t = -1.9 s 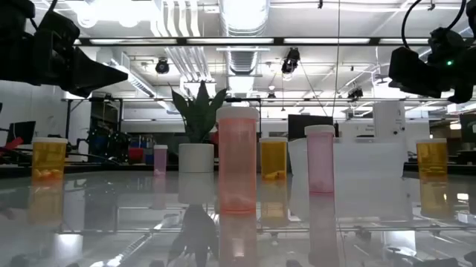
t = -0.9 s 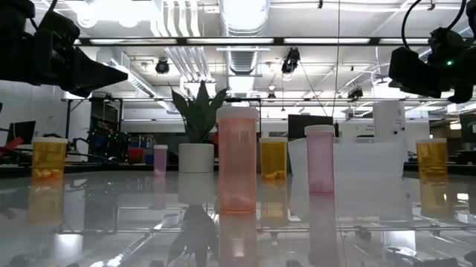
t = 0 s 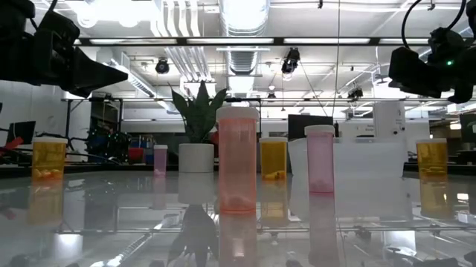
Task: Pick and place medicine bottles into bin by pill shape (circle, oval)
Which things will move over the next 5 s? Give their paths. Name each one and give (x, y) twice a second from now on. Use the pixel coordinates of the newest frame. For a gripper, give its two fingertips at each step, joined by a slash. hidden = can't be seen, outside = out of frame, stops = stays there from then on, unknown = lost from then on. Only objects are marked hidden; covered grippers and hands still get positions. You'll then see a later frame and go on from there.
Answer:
robot's left gripper: (126, 81)/(126, 81) (126, 81)/(126, 81) (126, 81)/(126, 81) (126, 80)/(126, 80) (123, 24)/(123, 24) (117, 7)/(117, 7) (116, 4)/(116, 4) outside outside outside (222, 8)/(222, 8)
robot's right gripper: (388, 91)/(399, 93) (388, 91)/(399, 93) (388, 91)/(399, 93) (383, 90)/(392, 95) (364, 62)/(368, 70) (362, 52)/(366, 58) (359, 33)/(360, 43) (337, 28)/(340, 34) (322, 38)/(326, 43) (332, 47)/(333, 52) (330, 27)/(330, 31)

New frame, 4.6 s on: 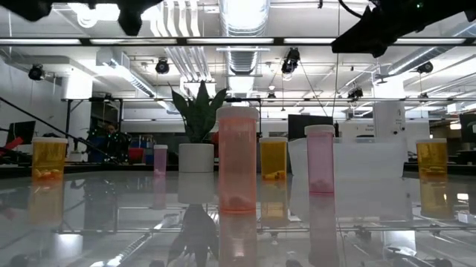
amber pill bottle: (274, 159) (274, 159) (274, 159) (274, 159) (274, 159) (274, 159) (274, 159) (274, 159) (274, 159) (280, 134) (276, 107)
robot's left gripper: outside (231, 13)/(231, 13) (271, 56)/(271, 56) (286, 109)/(286, 109) (278, 118)/(281, 117) (272, 124)/(280, 124) (274, 128)/(283, 130) (272, 147)/(280, 152) (273, 140)/(279, 142) (278, 128)/(283, 130) (269, 90)/(277, 89)
robot's right gripper: (331, 45)/(332, 50) (331, 21)/(331, 25) (337, 9)/(335, 14) (337, 12)/(336, 17) (337, 12)/(336, 17) stops

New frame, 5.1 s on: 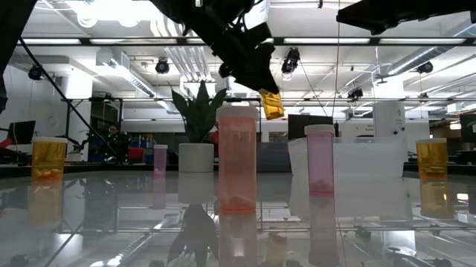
amber pill bottle: (271, 102) (262, 112) (255, 113) (271, 93) (275, 89) (270, 119) (266, 138) (263, 148) (261, 157) stops
robot's left gripper: (267, 88)/(275, 88) (255, 99)/(264, 100) (248, 101)/(258, 101) (263, 85)/(274, 84) (271, 76)/(281, 76) (261, 110)/(271, 112) (259, 127)/(268, 129) (257, 131)/(267, 134) (253, 137)/(266, 139) (255, 124)/(268, 127) (271, 55)/(282, 55)

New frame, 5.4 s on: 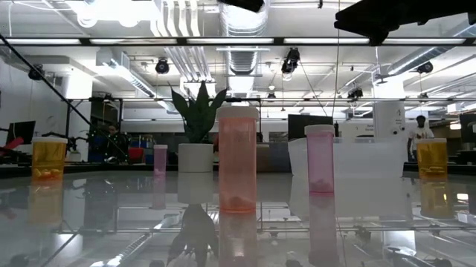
pink pill bottle: (321, 159) (321, 159) (321, 159) (321, 159) (321, 159) (321, 159) (321, 159) (320, 159) (317, 155) (315, 128) (310, 98)
robot's left gripper: (258, 4)/outside outside outside outside stops
robot's right gripper: (334, 19)/(333, 27) (306, 5)/(305, 16) (307, 33)/(307, 43) (347, 11)/(342, 28) (361, 80)/(353, 89) (329, 108)/(317, 114) (324, 131)/(312, 134) (322, 134)/(312, 137) (317, 141)/(311, 142) (314, 103)/(311, 108) (308, 82)/(310, 86)

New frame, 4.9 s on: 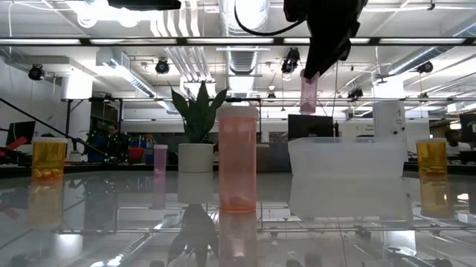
pink pill bottle: (309, 92) (314, 124) hidden hidden hidden hidden hidden hidden hidden hidden hidden
robot's right gripper: (308, 79)/(309, 84) (311, 113)/(315, 115) (317, 137)/(321, 138) (315, 144)/(319, 144) (314, 143)/(319, 144) (309, 115)/(315, 118) (301, 78)/(307, 84) (283, 44)/(286, 55) (271, 20)/(274, 34) (270, 10)/(267, 29) (292, 54)/(284, 68)

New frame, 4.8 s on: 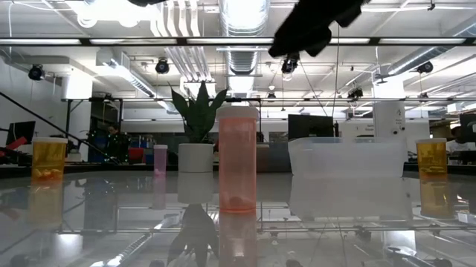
salmon red pill bottle: (237, 159) (237, 159) (237, 159) (237, 159) (237, 159) (237, 159) (237, 159) (246, 125) (266, 88) (293, 72) (341, 114)
robot's right gripper: (279, 40)/(273, 55) (308, 45)/(296, 60) (264, 63)/(257, 77) (241, 59)/(232, 86) (238, 117)/(230, 128) (236, 121)/(230, 129) (235, 126)/(231, 130) (245, 104)/(242, 108) (264, 39)/(264, 45) (291, 59)/(296, 64) (340, 108)/(347, 110)

